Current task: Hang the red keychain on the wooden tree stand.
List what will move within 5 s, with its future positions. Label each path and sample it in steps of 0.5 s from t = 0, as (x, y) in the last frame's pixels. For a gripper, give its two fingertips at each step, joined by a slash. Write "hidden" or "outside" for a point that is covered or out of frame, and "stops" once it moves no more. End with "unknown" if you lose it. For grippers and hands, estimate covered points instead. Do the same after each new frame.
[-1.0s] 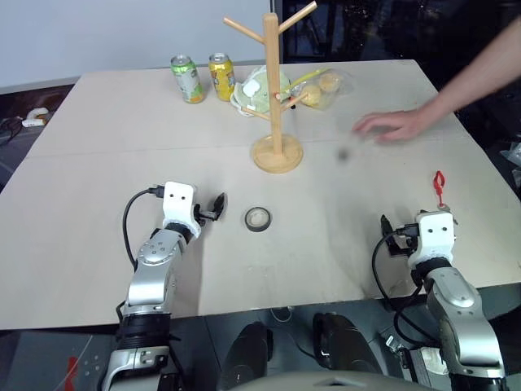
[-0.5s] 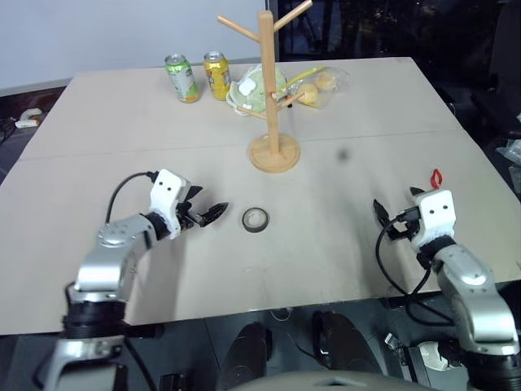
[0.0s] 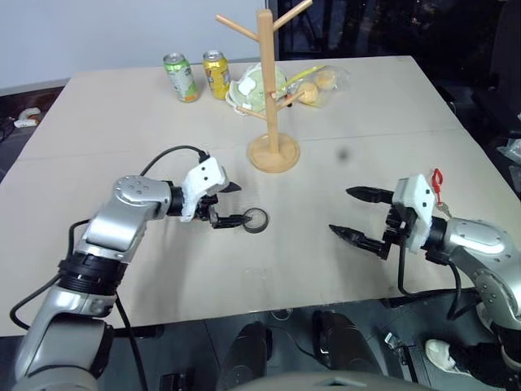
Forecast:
black tape roll: (257, 220) (254, 218) (222, 212) (153, 204) (84, 195) (83, 196) (77, 201) (77, 201) (77, 201) (72, 205) (72, 205)
red keychain with keys: (441, 194) (441, 194) (442, 194) (444, 195) (445, 195) (444, 195) (436, 191) (440, 193) (436, 191) (432, 188) (404, 184)
left gripper: (252, 218)/(242, 188) (256, 217)/(250, 196) (226, 209)/(222, 202) (157, 201)/(151, 194) (88, 193)/(80, 187) (185, 155)/(155, 131) (305, 195)/(297, 156) (315, 197)/(310, 158) (319, 195)/(315, 156) (320, 196)/(316, 156) (308, 190)/(300, 152)
right gripper: (329, 226)/(346, 191) (321, 226)/(338, 189) (318, 220)/(335, 184) (310, 214)/(327, 177) (302, 207)/(319, 169) (341, 193)/(366, 167) (428, 200)/(465, 194) (422, 191)/(456, 190) (419, 190)/(448, 187) (426, 188)/(435, 186) (403, 186)/(407, 182)

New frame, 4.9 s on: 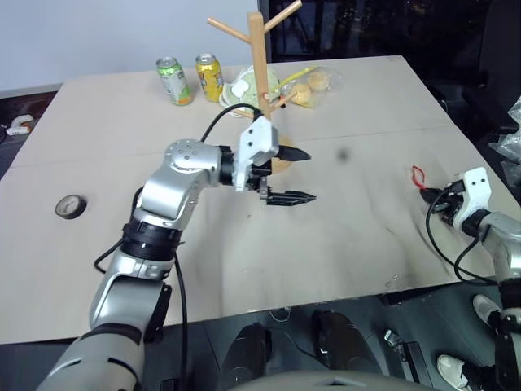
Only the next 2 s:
red keychain with keys: (422, 187) (331, 169) (287, 112) (280, 113) (272, 114)
left gripper: (317, 197)/(312, 157) (275, 160)/(251, 129) (260, 144)/(227, 120) stops
right gripper: (419, 191)/(423, 187) (337, 165)/(340, 161) (293, 118)/(296, 113) (292, 128)/(302, 115) (290, 139)/(307, 116)

